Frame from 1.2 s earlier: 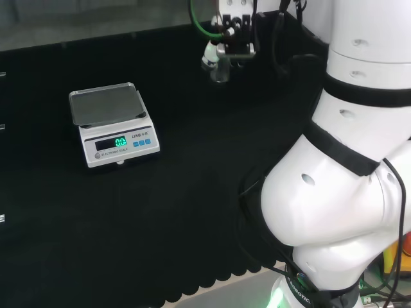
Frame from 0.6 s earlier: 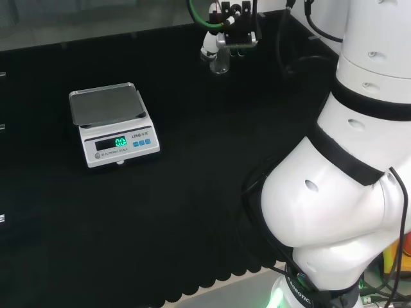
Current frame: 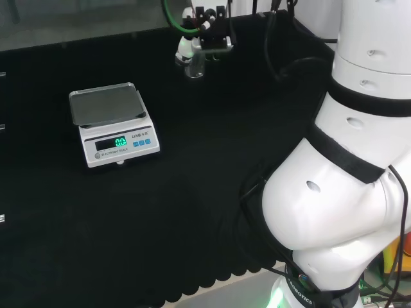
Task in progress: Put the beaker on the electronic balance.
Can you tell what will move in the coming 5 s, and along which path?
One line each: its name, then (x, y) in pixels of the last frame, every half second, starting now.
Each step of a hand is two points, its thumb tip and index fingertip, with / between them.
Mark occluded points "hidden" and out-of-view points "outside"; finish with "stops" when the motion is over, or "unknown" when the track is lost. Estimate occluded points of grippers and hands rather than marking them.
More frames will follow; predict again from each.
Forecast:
clear glass beaker: (194, 64) (174, 65) (153, 66) (131, 70) (116, 78) (109, 85) (103, 90) (101, 93) (103, 93) (106, 94) (108, 95)
white robot hand: (182, 62)/(199, 55) (163, 63)/(179, 56) (143, 64)/(158, 57) (121, 68)/(136, 61) (106, 77)/(122, 69) (98, 84)/(114, 76) (93, 90)/(108, 81) (91, 91)/(106, 84) (93, 92)/(109, 84) (94, 93)/(111, 85) (96, 94)/(113, 86)

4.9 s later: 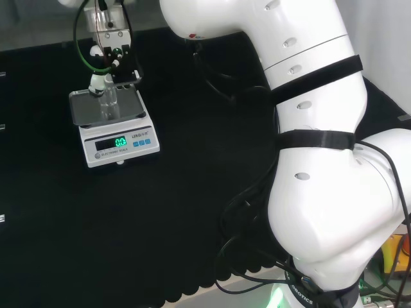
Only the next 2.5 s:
white robot hand: (96, 94)/(112, 86) (97, 96)/(114, 88) (97, 99)/(114, 90) (93, 100)/(111, 91) (88, 99)/(111, 90) (84, 99)/(113, 89)

